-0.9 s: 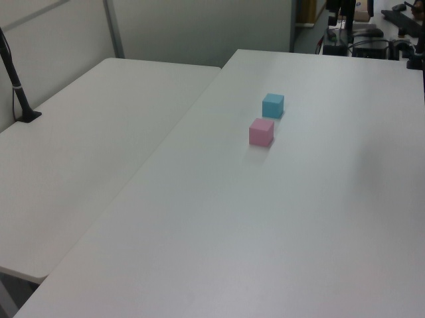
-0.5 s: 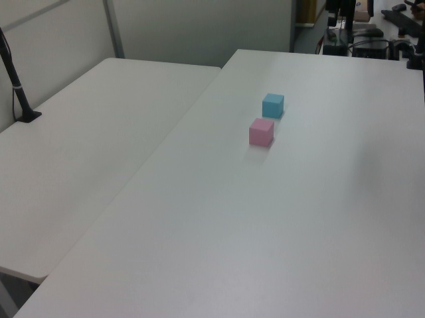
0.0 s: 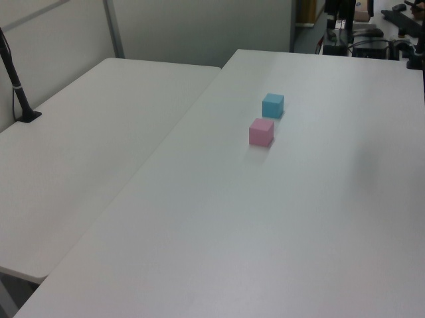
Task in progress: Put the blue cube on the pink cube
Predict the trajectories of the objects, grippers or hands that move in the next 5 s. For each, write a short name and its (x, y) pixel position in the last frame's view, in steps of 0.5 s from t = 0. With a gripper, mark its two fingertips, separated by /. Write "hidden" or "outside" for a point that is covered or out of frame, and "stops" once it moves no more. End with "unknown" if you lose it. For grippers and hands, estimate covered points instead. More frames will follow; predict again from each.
blue cube: (273, 106) (273, 106) (273, 106) (273, 106) (273, 106) (273, 106) (273, 106) (273, 106) (271, 105) (275, 90) (277, 100)
gripper: (343, 18)/(332, 28) (343, 18)/(332, 28) (339, 21)/(336, 31) (320, 34)/(319, 46) (298, 59)/(293, 71) (283, 82)/(276, 94) (279, 94)/(271, 107) (281, 92)/(272, 106) (277, 100)/(270, 109) (278, 85)/(272, 94) (284, 95)/(277, 104)

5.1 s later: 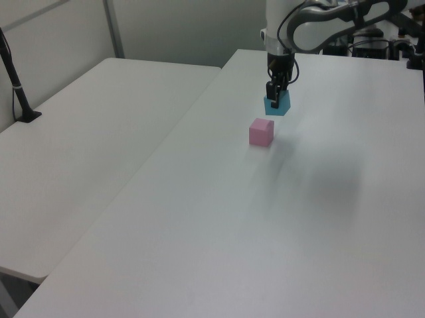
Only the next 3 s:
blue cube: (277, 103) (268, 109) (268, 114) stops
gripper: (283, 97)/(276, 107) (274, 103)/(266, 112) (275, 105)/(263, 121) (271, 93)/(258, 109) (290, 65)/(275, 79) (334, 36)/(319, 49) (333, 29)/(321, 41)

